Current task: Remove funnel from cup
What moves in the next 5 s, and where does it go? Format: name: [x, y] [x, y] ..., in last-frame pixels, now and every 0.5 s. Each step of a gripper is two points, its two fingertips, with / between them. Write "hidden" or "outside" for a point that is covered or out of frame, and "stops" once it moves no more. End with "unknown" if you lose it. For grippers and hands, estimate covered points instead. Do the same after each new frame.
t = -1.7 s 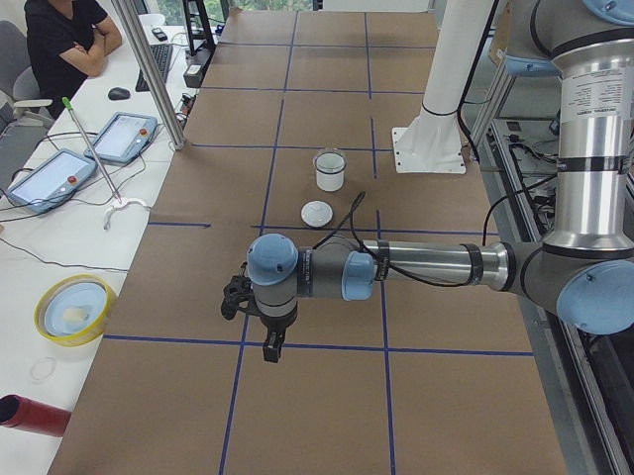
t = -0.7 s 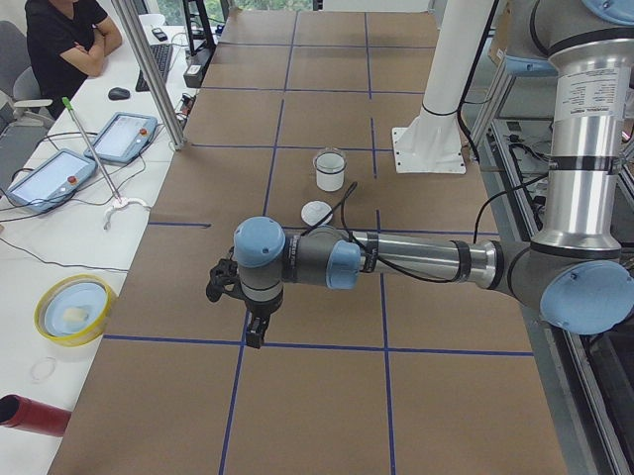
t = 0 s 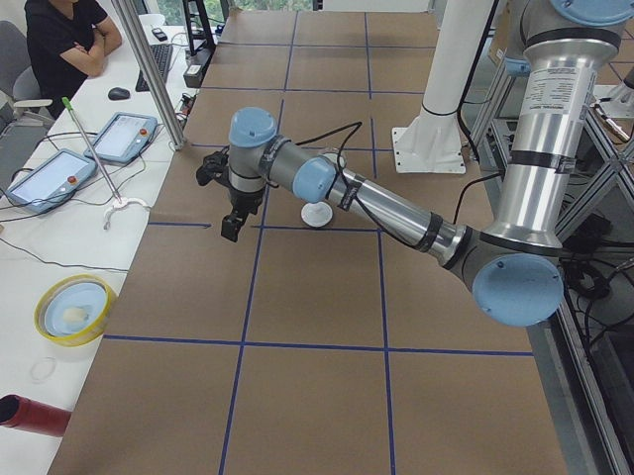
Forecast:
clear glass funnel: [330, 162] [330, 162] [330, 162] [330, 162] [330, 162] [330, 162] [330, 162] [330, 162] [332, 160] [325, 144] [308, 129]
robot's left gripper: [234, 244]/[253, 219] [243, 196]/[259, 176] [274, 162]/[282, 144] [313, 154]/[314, 136] [333, 154]/[332, 138] [332, 157]/[330, 143] [333, 158]/[332, 150] [333, 156]/[333, 152] [333, 152]/[333, 151] [332, 136]/[332, 135] [309, 115]/[309, 114]

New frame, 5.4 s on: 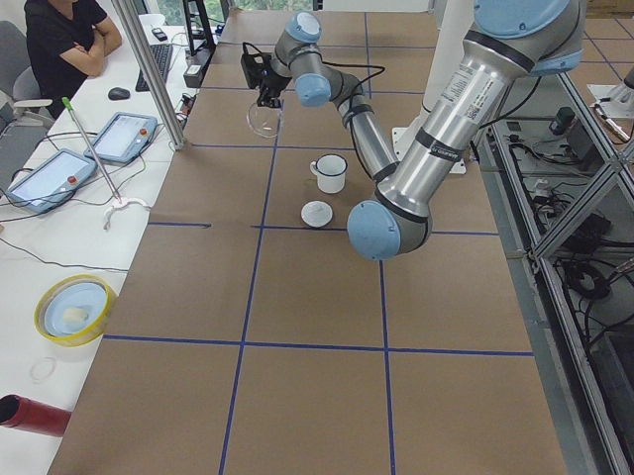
clear glass funnel: [265, 121] [246, 145] [228, 169] [232, 181] [237, 185] stops
robot's left gripper: [263, 106]/[263, 105] [221, 129]/[220, 128] [218, 161]/[217, 160] [227, 171]/[226, 170] [235, 173]/[234, 171] [241, 180]/[232, 165] [246, 180]/[236, 157] [266, 190]/[260, 166] [286, 198]/[281, 174] [296, 207]/[295, 185] [299, 213]/[300, 193]

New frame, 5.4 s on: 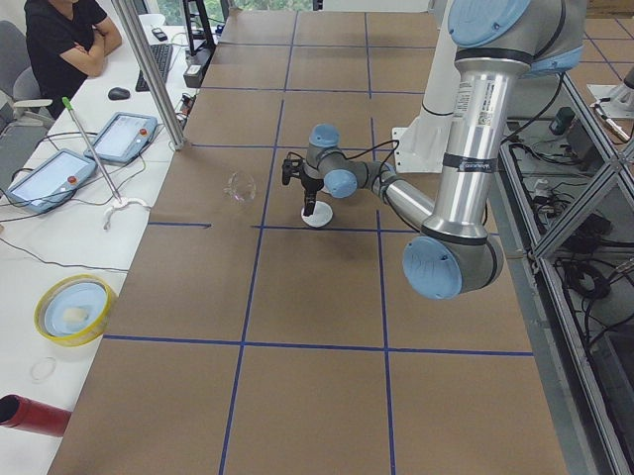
round white lid: [317, 213] [317, 213] [317, 213] [317, 213] [317, 213] [318, 205] [321, 195] [326, 178] [332, 161] [335, 151] [333, 154]
robot's left gripper: [306, 215]/[308, 195] [312, 217]/[313, 198] [314, 217]/[315, 201] [315, 216]/[316, 201] [316, 213]/[317, 202] [317, 207]/[318, 200] [321, 185]/[321, 178] [324, 157]/[323, 150] [331, 148]/[329, 141] [337, 148]/[335, 142] [333, 153]/[331, 147]

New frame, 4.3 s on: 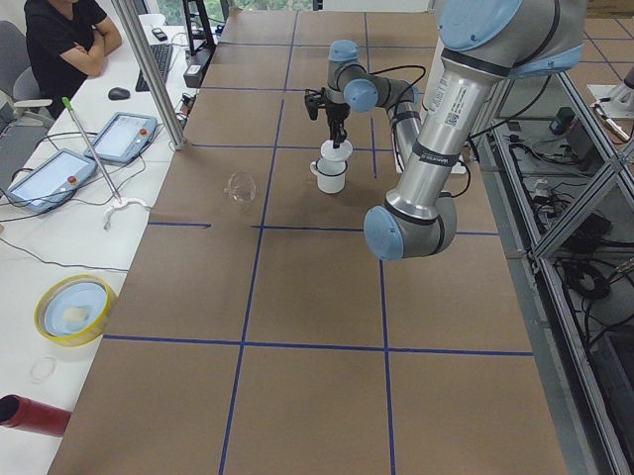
round white lid: [336, 149] [333, 153] [331, 156] [330, 158] [331, 161] stops
robot's left gripper: [336, 148]/[334, 142] [335, 151]/[333, 145] [331, 155]/[329, 149] [330, 156]/[328, 149] [331, 158]/[329, 152] [332, 161]/[330, 154] [333, 160]/[331, 153] [333, 160]/[331, 153] [333, 160]/[331, 154] [333, 160]/[330, 153] [335, 163]/[329, 146]

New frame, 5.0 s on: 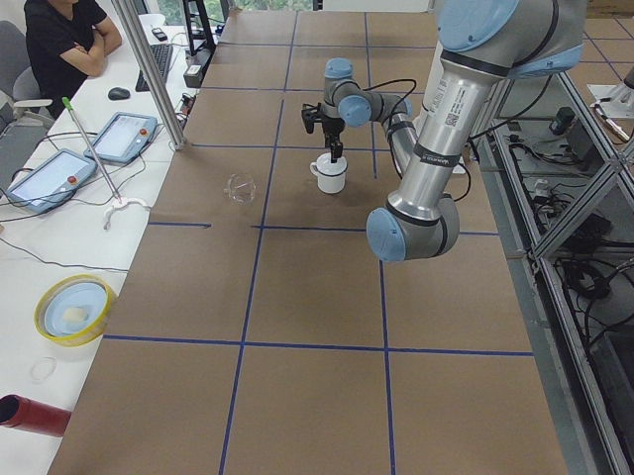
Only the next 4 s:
robot's left gripper: [335, 163]/[329, 146] [324, 159]/[321, 141] [276, 169]/[281, 150] [228, 228]/[242, 206] [222, 310]/[238, 280] [243, 350]/[255, 313] [265, 361]/[274, 323] [273, 363]/[281, 325] [273, 363]/[281, 325]

